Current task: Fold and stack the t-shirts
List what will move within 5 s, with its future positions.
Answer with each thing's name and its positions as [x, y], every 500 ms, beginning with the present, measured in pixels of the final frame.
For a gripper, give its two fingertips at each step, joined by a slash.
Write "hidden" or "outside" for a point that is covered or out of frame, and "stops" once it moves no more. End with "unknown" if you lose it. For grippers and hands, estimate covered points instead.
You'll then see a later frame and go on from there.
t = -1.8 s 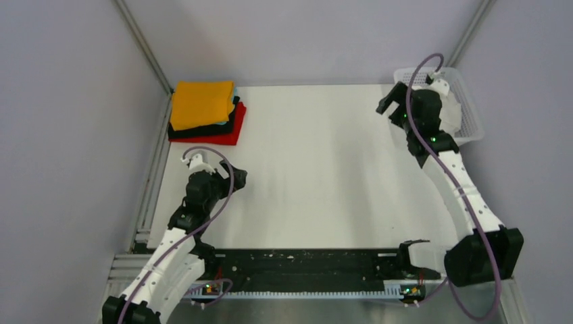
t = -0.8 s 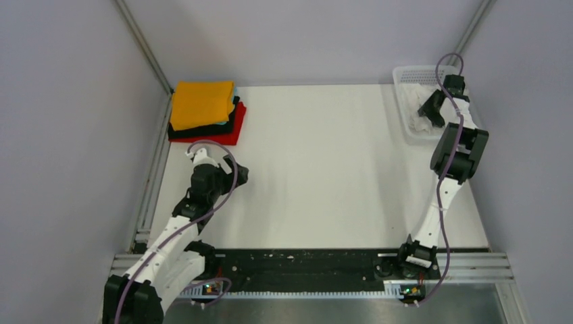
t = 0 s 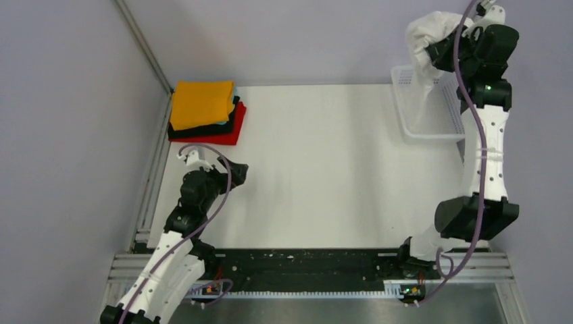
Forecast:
white t-shirt: [426, 61] [353, 106] [313, 153] [320, 164] [321, 167] [321, 167] [313, 162] [300, 164] [298, 165] [303, 165] [292, 162]
robot's left gripper: [226, 174]/[246, 165] [228, 177]/[247, 168] [233, 184]/[251, 174] [268, 206]/[288, 204] [285, 202]/[301, 200] [301, 197]/[301, 197] [267, 171]/[267, 171] [236, 180]/[236, 180] [233, 182]/[233, 182] [222, 171]/[222, 171] [166, 148]/[166, 148]
robot's right gripper: [428, 48]/[429, 48] [336, 69]/[336, 69] [346, 143]/[365, 148] [369, 155]/[395, 162] [370, 159]/[396, 166] [370, 158]/[396, 165] [364, 164]/[388, 168] [351, 172]/[373, 172] [352, 166]/[359, 165] [371, 148]/[372, 148] [433, 102]/[434, 103]

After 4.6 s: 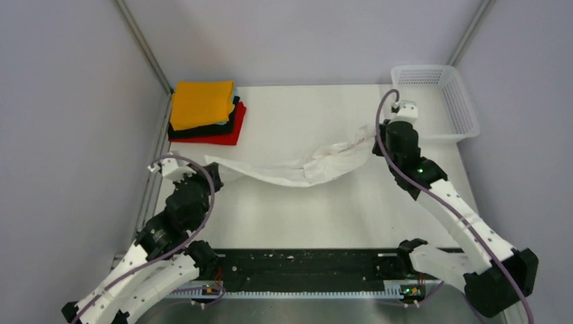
white t-shirt: [304, 165] [288, 161] [317, 179] [310, 185] [315, 184] stops
robot's left gripper: [214, 163]/[214, 163] [152, 149]/[152, 149] [125, 151]/[125, 151] [209, 107]/[209, 107] [222, 134]/[242, 123] [229, 149]/[250, 137] [253, 194]/[273, 185] stops
robot's right gripper: [378, 136]/[378, 136] [450, 99]/[450, 99] [505, 111]/[506, 111] [413, 97]/[413, 97] [375, 126]/[395, 131] [373, 130]/[397, 138] [346, 175]/[363, 177] [351, 177]/[365, 180] [355, 170]/[365, 172] [361, 170]/[363, 171] [364, 165]/[365, 165]

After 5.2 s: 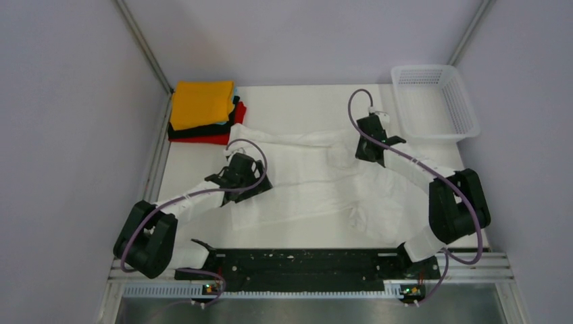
white t-shirt: [318, 182] [319, 177] [321, 170] [321, 170] [321, 169] [319, 164] stops
robot's left gripper: [249, 195]/[270, 186] [250, 194]/[272, 186] [252, 193]/[274, 188] [250, 194]/[272, 189] [246, 192]/[268, 186] [244, 175]/[265, 167] [238, 176]/[260, 166] [221, 220]/[239, 206] [230, 211]/[238, 206] [240, 203]/[240, 203] [236, 199]/[236, 199]
robot's right gripper: [363, 154]/[363, 154] [354, 104]/[355, 104] [341, 87]/[361, 93] [350, 78]/[375, 80] [341, 115]/[362, 116] [355, 102]/[375, 107] [344, 99]/[368, 100] [362, 127]/[388, 134] [370, 141]/[394, 150] [372, 152]/[397, 161] [349, 204]/[373, 203]

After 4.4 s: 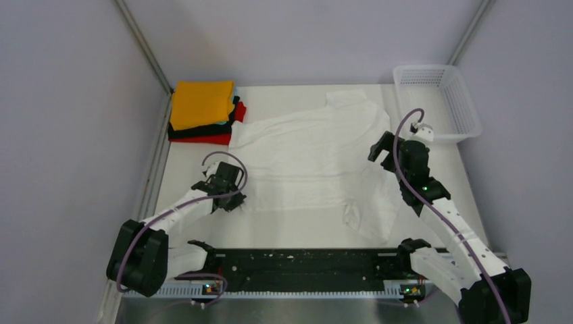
white t-shirt: [319, 163] [319, 163] [319, 163] [318, 163] [317, 163] [313, 167] [311, 173] [311, 168] [312, 161] [312, 156] [312, 156]
robot's left gripper: [241, 202]/[241, 202] [238, 199]/[238, 199] [233, 200]/[233, 200] [228, 199]/[228, 199] [227, 201]/[227, 201] [231, 215]/[231, 215] [236, 223]/[236, 223] [233, 203]/[233, 203] [230, 185]/[230, 185] [226, 180]/[227, 179] [218, 175]/[236, 157]
robot's right gripper: [373, 147]/[398, 156] [351, 190]/[375, 191] [360, 231]/[382, 232] [361, 238]/[375, 240] [365, 237]/[365, 237] [376, 234]/[377, 234] [382, 233]/[383, 233] [370, 192]/[371, 192] [365, 162]/[365, 162] [360, 151]/[361, 151] [341, 130]/[365, 134]

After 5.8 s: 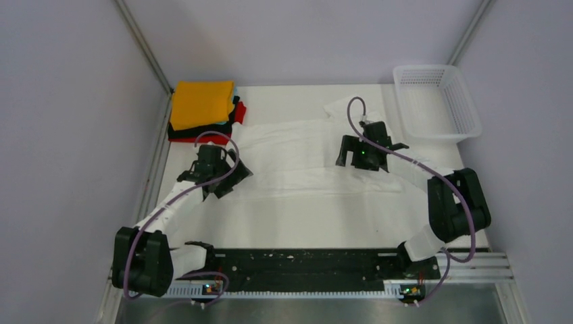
white t-shirt: [312, 156] [312, 156] [312, 156] [312, 159] [312, 178] [312, 185] stops
robot's left gripper: [232, 188]/[251, 173] [230, 189]/[249, 174] [238, 180]/[256, 166] [254, 179]/[271, 166] [251, 214]/[270, 201] [235, 204]/[256, 189] [211, 162]/[230, 147] [219, 160]/[233, 152] [227, 158]/[233, 155] stops
robot's right gripper: [337, 163]/[360, 166] [320, 137]/[341, 141] [332, 144]/[355, 148] [344, 170]/[367, 176] [356, 202]/[378, 212] [357, 186]/[380, 195] [353, 164]/[377, 169] [357, 162]/[383, 167] [359, 162]/[385, 166] [358, 156]/[384, 162] [339, 117]/[363, 120]

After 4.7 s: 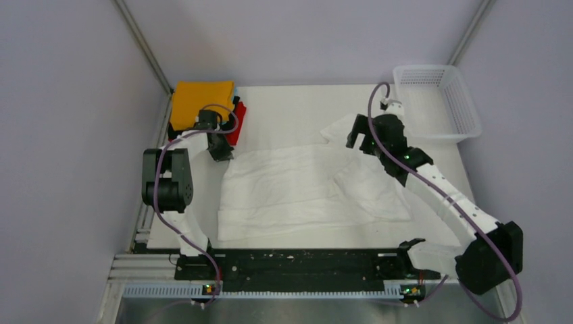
white t-shirt: [312, 185] [312, 185] [312, 185] [312, 186] [312, 188] [312, 193] [311, 201] stops
robot's left gripper: [232, 158]/[232, 158] [231, 157]/[231, 157] [230, 157]/[230, 157] [231, 155]/[231, 155] [233, 163]/[233, 163] [231, 176]/[231, 176] [232, 187]/[232, 187] [229, 196]/[230, 195] [208, 197]/[222, 180] [235, 196]/[253, 181] [220, 215]/[239, 199]
robot's right gripper: [350, 136]/[376, 142] [334, 110]/[355, 113] [341, 118]/[349, 119] [349, 123]/[349, 123] [360, 128]/[361, 128] [373, 147]/[373, 147] [381, 168]/[382, 168] [380, 189]/[380, 189] [389, 178]/[409, 188] [351, 181]/[371, 188] [357, 186]/[377, 196]

